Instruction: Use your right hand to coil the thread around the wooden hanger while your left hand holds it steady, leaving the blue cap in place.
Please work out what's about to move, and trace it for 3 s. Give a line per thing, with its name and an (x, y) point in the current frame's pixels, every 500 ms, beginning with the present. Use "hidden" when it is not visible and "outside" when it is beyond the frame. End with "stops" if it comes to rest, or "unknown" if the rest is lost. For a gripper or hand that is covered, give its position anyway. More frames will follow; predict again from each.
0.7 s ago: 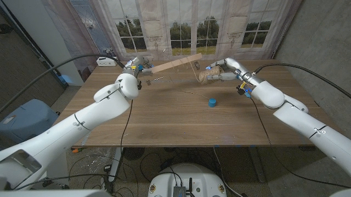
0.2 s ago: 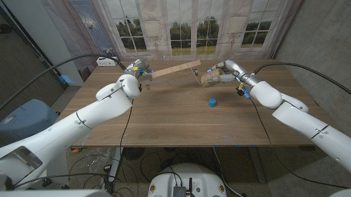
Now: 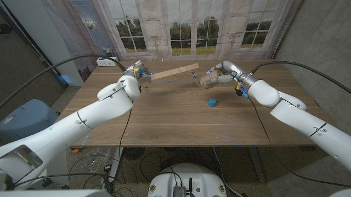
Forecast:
wooden hanger: (174, 73) (172, 79) (169, 84) (165, 87) (162, 90) (160, 93) (157, 96)
spool of brown twine: (212, 79) (208, 84) (206, 88) (205, 92) (202, 93) (197, 94) (193, 94)
robot's left hand: (149, 78) (148, 84) (146, 89) (144, 92) (143, 89) (145, 90) (145, 86)
robot's right hand: (207, 78) (203, 83) (200, 86) (199, 89) (196, 90) (194, 89) (193, 86)

